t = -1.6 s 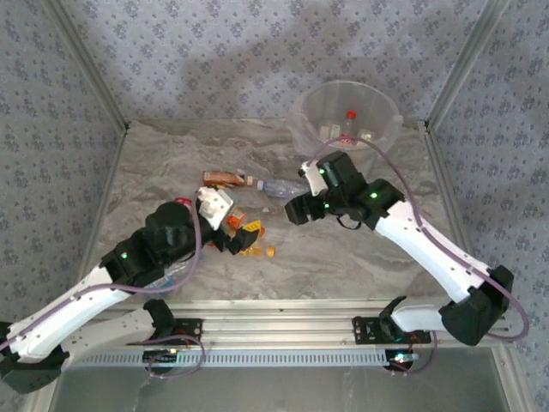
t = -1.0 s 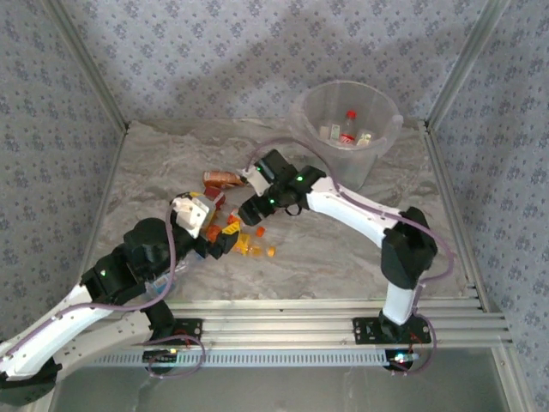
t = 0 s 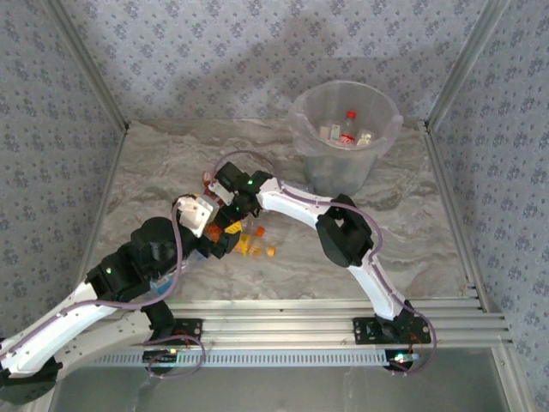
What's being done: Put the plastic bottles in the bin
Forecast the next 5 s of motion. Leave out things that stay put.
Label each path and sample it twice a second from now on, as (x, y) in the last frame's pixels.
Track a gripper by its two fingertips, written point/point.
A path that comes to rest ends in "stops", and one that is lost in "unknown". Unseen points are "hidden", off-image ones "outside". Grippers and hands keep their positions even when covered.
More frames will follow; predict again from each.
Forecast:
clear bottle with orange cap and label: (239, 220) (241, 216) (242, 213) (267, 187) (297, 155) (328, 124) (354, 97) (352, 112) (347, 130) (341, 135) (339, 134)
robot's left gripper: (208, 200)/(239, 222) (209, 200)/(240, 222) (211, 200)/(241, 223) (231, 188)/(260, 213) (258, 165)/(284, 190) (256, 168)/(281, 188) stops
robot's right gripper: (225, 224)/(242, 207) (229, 225)/(245, 210) (234, 218)/(246, 207) (241, 182)/(255, 173) (265, 153)/(282, 144) (307, 122)/(326, 119) (344, 84)/(363, 89) (340, 91)/(359, 97) (340, 102)/(364, 110) (343, 97)/(369, 105) (335, 116)/(367, 119)

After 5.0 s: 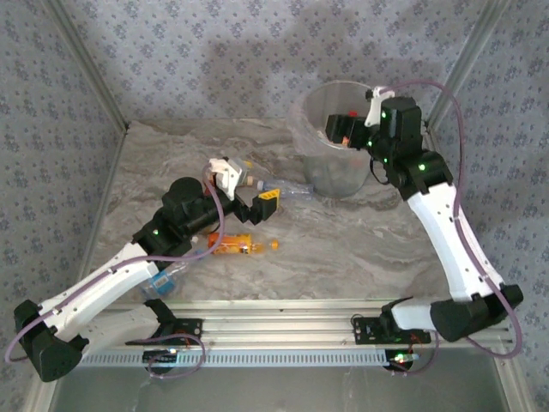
robot's left gripper: (252, 167)/(278, 190) (252, 169)/(279, 193) (227, 180)/(258, 195) (188, 208)/(223, 211) (192, 249)/(224, 241) (216, 255)/(242, 239) (232, 247)/(257, 230) (242, 240)/(262, 229) (246, 241)/(264, 234) (229, 257)/(254, 251) (227, 261)/(247, 257)
robot's right gripper: (333, 119)/(365, 122) (310, 188)/(340, 183) (303, 218)/(331, 209) (305, 232)/(332, 223) (304, 235)/(330, 226) (304, 235)/(330, 226) (305, 236)/(331, 227) (308, 236)/(334, 228) (315, 234)/(343, 227) stops

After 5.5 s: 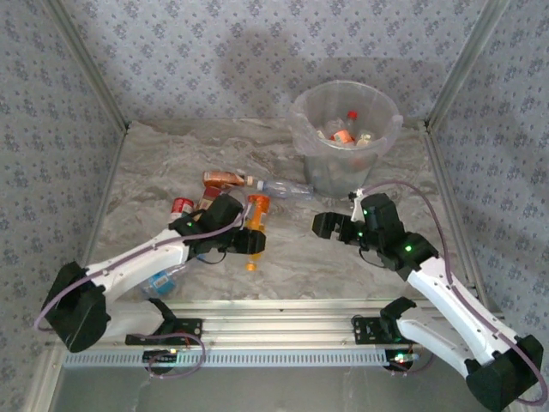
orange juice bottle: (256, 229) (276, 234) (289, 237) (307, 222) (339, 182) (367, 118) (372, 94) (361, 82) (337, 95) (333, 108) (332, 113)
robot's left gripper: (249, 243)/(263, 244) (272, 246)/(282, 250) (286, 249)/(295, 254) (288, 228)/(305, 241) (283, 190)/(301, 214) (269, 184)/(290, 211) (265, 185)/(288, 208) stops
robot's right gripper: (315, 222)/(339, 227) (294, 210)/(313, 216) (288, 207)/(300, 212) (305, 198)/(315, 201) (345, 152)/(361, 153) (368, 93)/(391, 94) (374, 69)/(396, 72) (363, 53)/(382, 58) (338, 67)/(354, 72) (336, 88)/(351, 94) (334, 83)/(358, 93)

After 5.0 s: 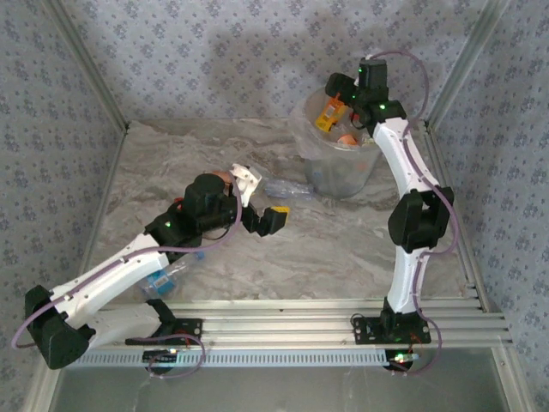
clear bottle with white cap: (287, 189) (287, 189) (287, 189) (287, 189) (287, 189) (287, 189) (286, 192) (286, 198) (281, 188) (276, 178) (275, 148)
robot's left gripper: (265, 186)/(288, 209) (262, 185)/(283, 211) (236, 175)/(266, 195) (222, 170)/(255, 187) (226, 175)/(257, 193) (235, 180)/(265, 198) (239, 181)/(269, 198) stops
robot's right gripper: (334, 82)/(358, 93) (336, 95)/(367, 99) (285, 170)/(314, 154) (268, 194)/(292, 173) (270, 193)/(292, 173) (273, 195)/(294, 177) (273, 199)/(293, 182) (275, 203)/(290, 191) (272, 206)/(285, 196) (266, 189)/(278, 181) (262, 151)/(277, 144)

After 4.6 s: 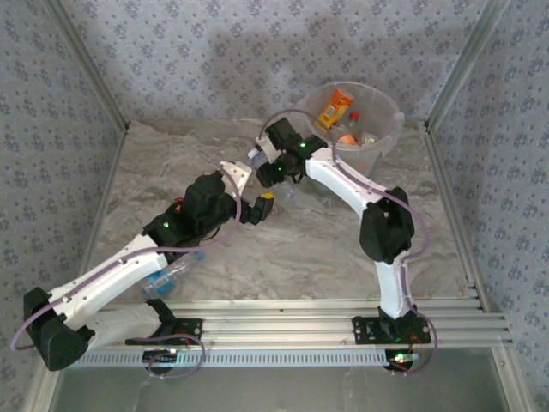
clear bottle with white cap: (274, 176) (275, 141) (309, 98) (357, 103) (362, 116) (357, 125) stops
robot's left gripper: (240, 177)/(270, 194) (240, 176)/(269, 194) (252, 178)/(277, 201) (254, 180)/(278, 203) (254, 182)/(278, 203) (253, 180)/(278, 201) (249, 178)/(276, 198) (242, 173)/(271, 191) (204, 199)/(236, 206) (182, 248)/(214, 242) (175, 276)/(203, 256)
robot's right gripper: (264, 179)/(277, 172) (262, 144)/(277, 137) (297, 98)/(315, 94) (352, 87)/(370, 86) (357, 112)/(376, 112) (354, 114)/(381, 115) (346, 115)/(378, 116) (326, 183)/(357, 180) (311, 214)/(335, 209) (305, 220)/(328, 214) (304, 222)/(328, 217)

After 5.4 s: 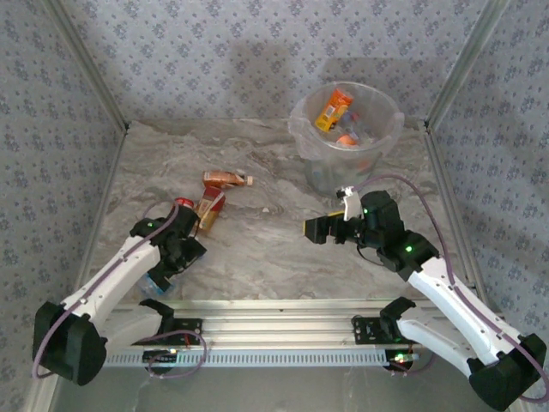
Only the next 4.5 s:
water bottle with blue label: (171, 275) (170, 267) (169, 259) (164, 262) (158, 262) (203, 238) (249, 214) (280, 207) (291, 210) (323, 207)
clear bottle with red label: (178, 225) (175, 222) (173, 220) (170, 215) (168, 215) (168, 215) (168, 215) (168, 215) (168, 215) hidden
robot's left gripper: (170, 281)/(195, 257) (166, 275)/(188, 249) (167, 273)/(187, 248) (170, 276)/(188, 256) (170, 274)/(182, 258) (188, 235)/(203, 227) (253, 215)/(266, 218) (279, 223)/(288, 230) (286, 220)/(298, 232) (282, 192)/(301, 213)
robot's right gripper: (304, 223)/(328, 218) (304, 224)/(328, 218) (304, 224)/(328, 219) (304, 224)/(328, 219) (304, 224)/(328, 218) (304, 218)/(327, 216) (293, 187)/(309, 193) (283, 176)/(294, 184) (286, 177)/(292, 181) (315, 177)/(326, 179)

